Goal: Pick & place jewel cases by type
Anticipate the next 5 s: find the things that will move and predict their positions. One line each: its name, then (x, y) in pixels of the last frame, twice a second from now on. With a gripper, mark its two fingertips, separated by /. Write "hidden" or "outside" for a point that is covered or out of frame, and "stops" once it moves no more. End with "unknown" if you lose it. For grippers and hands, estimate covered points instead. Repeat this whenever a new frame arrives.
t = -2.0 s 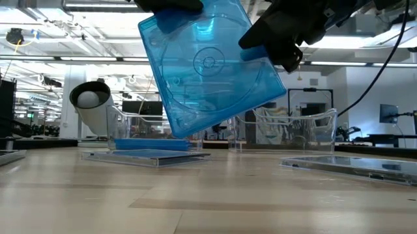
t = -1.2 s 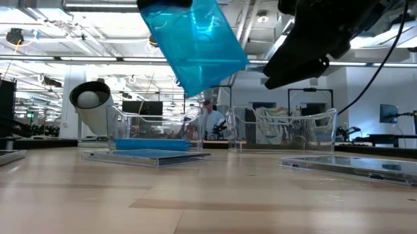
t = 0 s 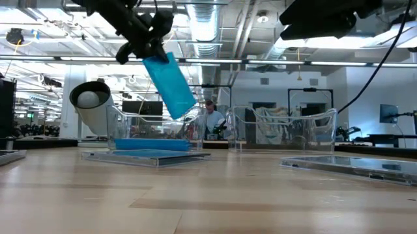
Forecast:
translucent blue disc case: (169, 85) (166, 96) (164, 103) (172, 109) (171, 118) (160, 138) stops
robot's left gripper: (166, 62)/(168, 61) (163, 74)/(165, 72) (161, 79)/(164, 78) (171, 92)/(173, 90) (158, 100)/(166, 97) (152, 101)/(162, 99) (159, 72)/(162, 67) (141, 62)/(135, 56) (205, 93)/(202, 90) (241, 105)/(248, 100) (263, 147)/(273, 146)
robot's right gripper: (281, 22)/(281, 37) (282, 25)/(282, 39) (282, 25)/(282, 39) (285, 30)/(284, 43) (285, 30)/(284, 43) (285, 30)/(284, 44) (290, 44)/(288, 54) (292, 95)/(291, 99) (390, 126)/(390, 121) outside outside

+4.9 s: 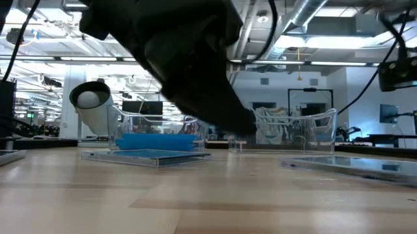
clear CD jewel case: (360, 170) (366, 171) (355, 170) (335, 167) (324, 166) (323, 166) (323, 166) (323, 166) (316, 167) (308, 168) (303, 166)
robot's left gripper: (256, 129)/(264, 125) (284, 171)/(298, 176) (268, 170)/(276, 178) (273, 173)/(281, 180) (256, 117)/(260, 124) (240, 139)/(239, 144) (247, 160)/(246, 161) (245, 170)/(245, 170) (241, 175)/(241, 175) (230, 183)/(230, 183) (217, 193)/(217, 193)
robot's right gripper: outside outside outside (376, 166)/(371, 163) (410, 137)/(405, 138) outside outside (403, 191)/(403, 191) (378, 186)/(378, 186) (366, 183)/(366, 183) (345, 166)/(345, 166)

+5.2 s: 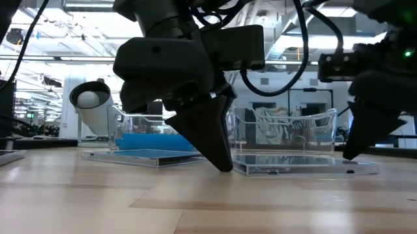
clear CD jewel case: (301, 164) (301, 164) (301, 164) (301, 164) (297, 164) (295, 164) (299, 164) (310, 164) (315, 164) (312, 159) (304, 147)
robot's left gripper: (211, 194)/(211, 194) (213, 189)/(213, 189) (214, 185)/(214, 185) (217, 193)/(217, 194) (223, 193)/(223, 193) (231, 186)/(231, 186) (218, 199)/(218, 199) (226, 196)/(226, 196) (234, 198)/(234, 198) (232, 204)/(232, 204) (234, 202)/(234, 202)
robot's right gripper: (345, 159)/(345, 159) (354, 127)/(355, 128) (341, 128)/(350, 146) (346, 152)/(360, 173) (320, 152)/(335, 176) (331, 157)/(345, 180) (335, 148)/(346, 172) (360, 161)/(376, 182) (348, 155)/(363, 177) (350, 123)/(359, 149) (336, 68)/(339, 99)

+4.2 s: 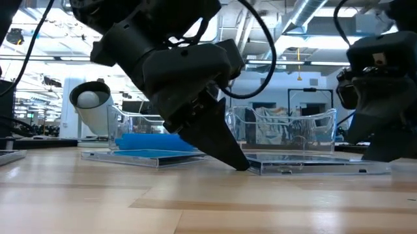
clear CD jewel case: (315, 164) (308, 153) (301, 142) (294, 132) (290, 129) (293, 122) (293, 118) (290, 111) (285, 97) (285, 71) (285, 50)
robot's left gripper: (229, 203)/(229, 203) (232, 203)/(232, 203) (234, 201)/(234, 201) (235, 197)/(235, 197) (237, 196)/(237, 196) (238, 195)/(238, 195) (243, 193)/(243, 193) (243, 193)/(243, 193) (243, 193)/(243, 193) (244, 193)/(244, 193) (250, 188)/(250, 188)
robot's right gripper: (349, 144)/(361, 168) (347, 97)/(353, 126) (324, 63)/(327, 94) (318, 85)/(324, 111) (311, 94)/(314, 106) (332, 92)/(333, 97) (338, 95)/(339, 100) (332, 90)/(333, 95) (321, 80)/(322, 84) (318, 39)/(318, 42) (310, 42)/(311, 46)

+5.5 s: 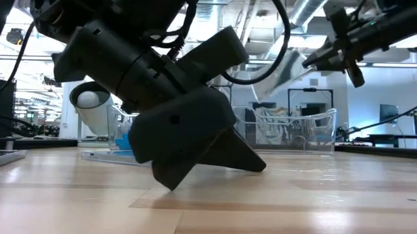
clear CD jewel case: (280, 74) (279, 94) (276, 110) (272, 118) (269, 121) (267, 123) (267, 124) (268, 127) (270, 136) (271, 144) (272, 150)
robot's left gripper: (261, 176)/(261, 176) (275, 151)/(275, 151) (272, 148)/(272, 148) (272, 148)/(272, 148) (270, 149)/(270, 149) (269, 148)/(269, 148) (269, 148)/(269, 148) (269, 148)/(269, 148) (269, 148)/(269, 148) (267, 150)/(267, 150) (256, 136)/(256, 136)
robot's right gripper: (302, 64)/(303, 67) (299, 76)/(301, 79) (295, 92)/(297, 94) (290, 102)/(292, 104) (281, 102)/(283, 104) (280, 106)/(282, 108) (280, 105)/(283, 108) (280, 105)/(284, 108) (276, 102)/(288, 112) (279, 87)/(290, 95) (270, 55)/(277, 63)

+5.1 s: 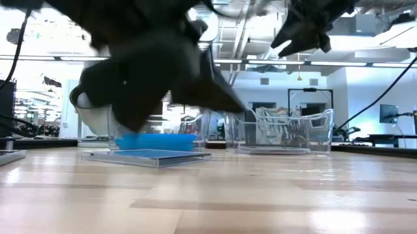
clear CD jewel case: (147, 157) (147, 157) (147, 157) (151, 158) (161, 158) (180, 159) (199, 160) (209, 160) (207, 160) (203, 151) (203, 150)
robot's left gripper: (249, 110)/(249, 110) (169, 77)/(169, 77) (97, 136)/(97, 136) (103, 160)/(103, 160) (128, 163)/(128, 163) (155, 161)/(155, 161) (149, 174)/(149, 174) (148, 175)/(148, 175) (148, 175)/(148, 175) (145, 182)/(145, 182) (149, 182)/(149, 182)
robot's right gripper: (271, 48)/(278, 56) (248, 34)/(251, 44) (223, 86)/(227, 93) (232, 112)/(237, 118) (260, 142)/(265, 147) (298, 164)/(302, 168) (265, 151)/(273, 158) (259, 160)/(268, 166) (257, 156)/(263, 164) (265, 123)/(268, 139) (261, 121)/(264, 137)

